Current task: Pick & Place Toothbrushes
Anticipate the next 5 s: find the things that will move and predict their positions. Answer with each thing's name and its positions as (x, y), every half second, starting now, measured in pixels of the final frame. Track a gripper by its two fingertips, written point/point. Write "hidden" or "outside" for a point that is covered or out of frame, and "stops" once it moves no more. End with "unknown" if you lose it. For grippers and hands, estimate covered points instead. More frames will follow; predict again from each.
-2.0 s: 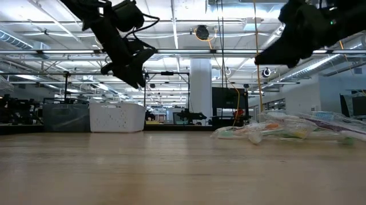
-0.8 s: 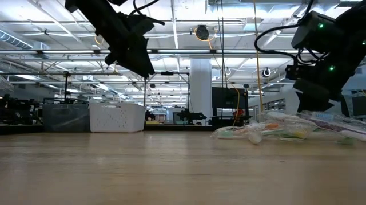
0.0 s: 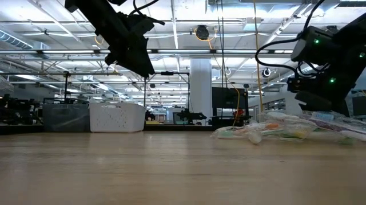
wrapped orange and white toothbrush: (312, 129) (297, 108) (261, 55) (257, 7) (261, 3) (263, 0) (265, 0) stops
robot's left gripper: (149, 77)/(154, 74) (150, 76)/(155, 73) (174, 45)/(179, 38) (192, 11)/(196, 1) (220, 16)/(225, 5) (225, 8)/outside (224, 6)/outside (225, 2)/outside stops
robot's right gripper: (301, 137)/(304, 137) (282, 118)/(283, 118) (249, 46)/(249, 47) outside outside outside outside outside outside stops

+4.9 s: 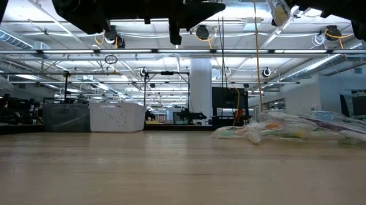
wrapped orange and white toothbrush: (266, 0) (267, 0) (270, 0) (269, 0) (268, 0) (268, 0) (268, 0) (268, 0) (247, 40) (156, 140) (156, 140)
wrapped purple and white toothbrush: (331, 126) (331, 126) (331, 126) (331, 126) (331, 126) (331, 126) (331, 126) (331, 126) (330, 126) (324, 133) (324, 133)
robot's left gripper: (225, 4)/outside outside (272, 8)/outside (242, 34)/(250, 22) (107, 38)/(105, 13) (2, 73)/(3, 64) outside outside outside outside outside
robot's right gripper: outside outside outside outside outside outside outside outside outside/(247, 0) stops

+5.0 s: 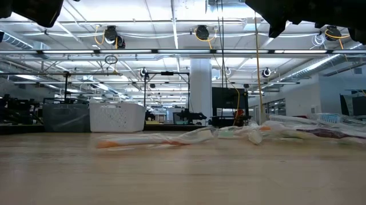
wrapped dark-handled toothbrush: hidden hidden hidden hidden (34, 22) (55, 51) (67, 66) (68, 75) (75, 86) (77, 91) hidden
robot's left gripper: outside outside outside (19, 36)/(19, 36) (79, 2)/(79, 2) (79, 36)/(79, 36) (77, 43)/(77, 44) (87, 53)/(87, 53) (91, 69)/(91, 69) (90, 72)/(91, 72) (85, 76)/(89, 78)
robot's right gripper: outside/(246, 1) outside/(246, 1) outside/(246, 1) outside/(246, 1) outside/(246, 1) outside/(246, 1) outside/(246, 1) outside/(246, 1) outside/(244, 7) stops

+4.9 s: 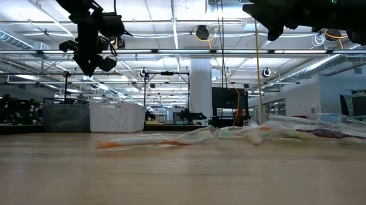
wrapped orange and white toothbrush: (156, 140) (156, 140) (156, 140) (156, 140) (156, 140) (156, 140) (156, 140) (162, 131) (170, 119) (178, 107) (169, 49)
robot's left gripper: (87, 74)/(90, 76) (92, 78)/(96, 79) (115, 67)/(118, 64) (131, 54)/(133, 48) (142, 76)/(144, 70) (144, 75)/(146, 69) (143, 75)/(145, 69) (144, 75)/(146, 69) (144, 75)/(146, 69) (150, 71)/(153, 65) (170, 50)/(173, 42)
robot's right gripper: outside/(243, 8) outside/(243, 8) outside/(243, 8) outside/(243, 9) (242, 29)/(239, 36) (224, 81)/(221, 83) (211, 125)/(206, 124) (211, 133)/(207, 131) (213, 136)/(213, 136) (216, 92)/(216, 92) (215, 49)/(215, 49)

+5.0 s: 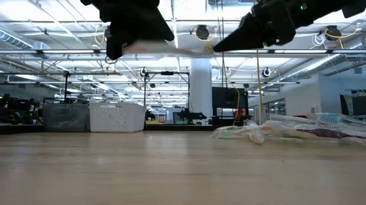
wrapped orange and white toothbrush: (169, 49) (172, 44) (170, 25) (169, 41) (132, 38) (85, 31) (44, 35) (13, 56) hidden hidden hidden
robot's left gripper: (170, 50)/(173, 42) (177, 44)/(182, 26) (179, 46)/(187, 22) (181, 42)/(182, 41) (172, 43)/(172, 43) (123, 37)/(123, 37) (29, 26)/(29, 26) outside outside outside outside
robot's right gripper: (215, 49)/(215, 49) (214, 43)/(214, 43) (215, 28)/(215, 28) (215, 25)/(215, 25) (214, 25)/(215, 25) (231, 26)/(230, 29) (227, 31)/(228, 32) (221, 44)/(224, 43) (219, 53)/(224, 51) stops

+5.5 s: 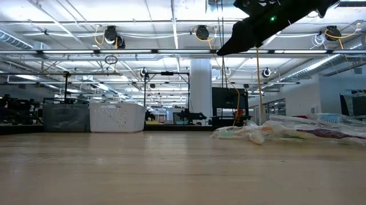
wrapped orange and white toothbrush: (269, 129) (269, 129) (269, 129) (269, 129) (269, 129) (269, 129) (269, 129) (267, 129) (260, 113) (250, 75) (240, 37)
wrapped purple and white toothbrush: (324, 133) (324, 133) (324, 133) (324, 133) (324, 133) (324, 133) (324, 133) (323, 133) (323, 136) (322, 138) (322, 141)
robot's left gripper: outside outside outside (81, 21)/(85, 5) (119, 39)/(126, 29) (125, 45)/(133, 37) (126, 45)/(133, 37) (126, 45)/(133, 37) (126, 45)/(133, 37) (133, 37)/(141, 28) (171, 27)/(178, 14)
robot's right gripper: (219, 54)/(224, 52) (219, 54)/(224, 52) (221, 60)/(226, 58) (233, 84)/(238, 81) (245, 107)/(251, 108) (250, 117)/(256, 121) (251, 121)/(256, 125) (250, 120)/(251, 122) (243, 105)/(243, 105) (239, 46)/(239, 46) outside

